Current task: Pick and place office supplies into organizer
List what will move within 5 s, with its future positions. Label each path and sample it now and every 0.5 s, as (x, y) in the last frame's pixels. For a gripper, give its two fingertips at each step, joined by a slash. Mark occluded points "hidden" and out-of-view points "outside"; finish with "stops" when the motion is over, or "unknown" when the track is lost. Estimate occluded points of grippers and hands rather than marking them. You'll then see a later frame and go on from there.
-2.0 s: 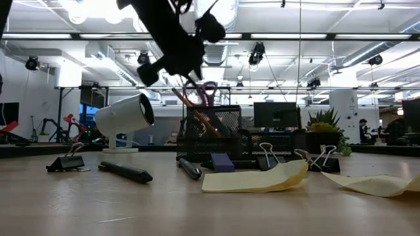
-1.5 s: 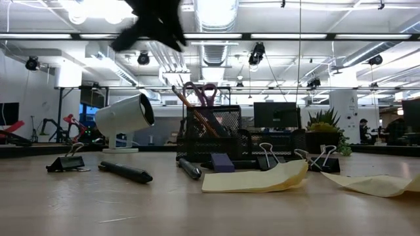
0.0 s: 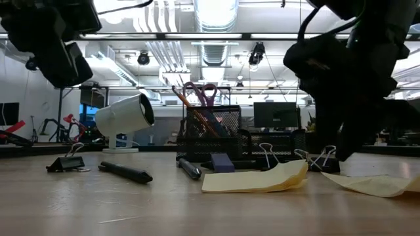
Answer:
black binder clip: (322, 162) (320, 159) (227, 104) (217, 119) hidden hidden hidden hidden hidden hidden hidden
robot's left gripper: (75, 75)/(71, 70) (78, 81)/(74, 75) (79, 78)/(76, 72) (76, 80)/(73, 74) (73, 76)/(69, 71) (58, 72)/(52, 66) (58, 72)/(51, 67) (61, 75)/(55, 70) (66, 77)/(60, 72) (76, 78)/(72, 74) (79, 79)/(76, 74)
robot's right gripper: (319, 151)/(336, 161) (314, 156)/(314, 157) (225, 96)/(225, 96) (208, 117)/(208, 118) (216, 113)/(221, 114) (231, 107)/(245, 109) (277, 142)/(274, 140) (274, 141)/(269, 142) (272, 136)/(259, 137) (277, 149)/(267, 150) (274, 154)/(265, 154)

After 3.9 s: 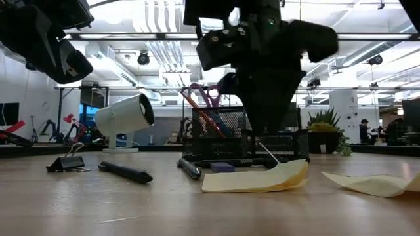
robot's left gripper: (62, 75)/(56, 71) (73, 78)/(69, 74) (78, 79)/(75, 74) (79, 79)/(76, 74) (79, 79)/(76, 74) (79, 79)/(75, 74) (79, 79)/(75, 74) (74, 60)/(69, 54) (72, 61)/(68, 55) (70, 58)/(65, 52) (68, 58)/(63, 52)
robot's right gripper: (271, 135)/(260, 136) (273, 147)/(263, 148) (274, 154)/(264, 154) (271, 143)/(260, 145) (260, 151)/(255, 149) (276, 133)/(274, 132) (267, 136)/(280, 136) (256, 123)/(270, 123) (260, 136)/(274, 133) (260, 150)/(273, 146) (265, 153)/(269, 151)

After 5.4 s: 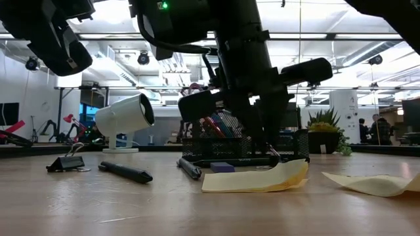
black binder clip: (276, 160) (243, 144) (238, 144) (232, 144) (227, 144) hidden hidden hidden hidden hidden hidden
robot's left gripper: (65, 57)/(60, 51) (65, 46)/(59, 39) (61, 18)/(55, 11) (59, 2)/outside (61, 27)/(56, 20) (45, 50)/(38, 44) (47, 84)/(39, 80) (18, 95)/(6, 89) (73, 110)/(42, 103) (96, 147)/(71, 148) (93, 161)/(68, 162)
robot's right gripper: (267, 153)/(271, 152) (247, 132)/(247, 132) (219, 95)/(219, 95) (226, 116)/(226, 116) (229, 135)/(230, 135) (175, 100)/(190, 100) (157, 56)/(188, 72) (77, 1)/(131, 40) outside outside/(214, 33) (167, 7)/(228, 48)

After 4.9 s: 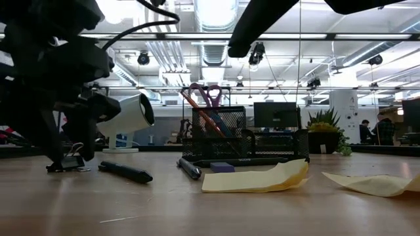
black binder clip: (68, 162) (68, 162) (78, 159) (129, 148) (180, 136) (221, 127) hidden hidden hidden hidden hidden
robot's left gripper: (92, 161)/(67, 163) (87, 160)/(75, 161) (85, 157)/(78, 158) (140, 71)/(136, 71) (203, 90)/(201, 90) (229, 121)/(228, 123) (220, 118)/(219, 121) (186, 53)/(179, 50) (91, 83)/(80, 73) (66, 80)/(57, 64) (66, 92)/(57, 78)
robot's right gripper: (167, 7)/(228, 48) (168, 8)/(228, 48) (168, 8)/(228, 48) outside/(259, 25) outside outside outside (343, 29)/(361, 45) (247, 104)/(247, 106) (224, 124)/(215, 124) (233, 159)/(224, 156)

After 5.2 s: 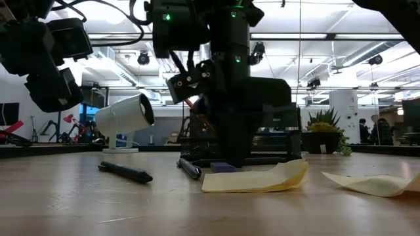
black pen: (240, 162) (240, 162) (241, 159) (243, 110) (226, 82) (182, 48) (220, 35) (271, 32) (310, 35) hidden hidden
robot's left gripper: (67, 93)/(58, 79) (68, 91)/(59, 77) (70, 86)/(61, 71) (71, 81)/(61, 65) (70, 77)/(60, 61) (70, 77)/(60, 61) (65, 85)/(55, 70) (60, 95)/(50, 81) (34, 129)/(25, 120) (22, 139)/(14, 131) (18, 144)/(10, 136)
robot's right gripper: (237, 167)/(228, 164) (237, 171)/(233, 170) (233, 163)/(232, 163) (236, 107)/(236, 107) (222, 83)/(222, 82) (186, 58)/(188, 59) (235, 41)/(237, 42) (301, 9)/(302, 12) (361, 8)/(363, 10) outside outside

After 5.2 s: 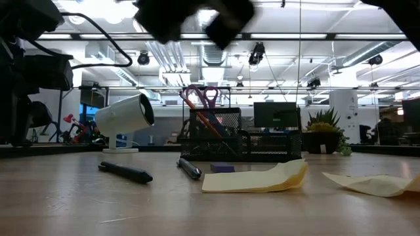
black pen: hidden hidden hidden hidden (190, 15) (205, 30) (215, 51) (220, 76) (224, 101) (226, 113) (227, 113)
robot's left gripper: (18, 144)/(10, 136) (13, 146)/(4, 139) (6, 146)/outside (6, 145)/outside (7, 145)/outside (7, 145)/outside (13, 145)/(4, 137) (27, 144)/(18, 139) stops
robot's right gripper: outside outside outside outside (171, 10)/(172, 10) (205, 33)/(204, 32) (216, 56)/(214, 54) (236, 91)/(234, 90) (239, 100)/(236, 98) (236, 103)/(230, 99) (229, 68)/(225, 63)

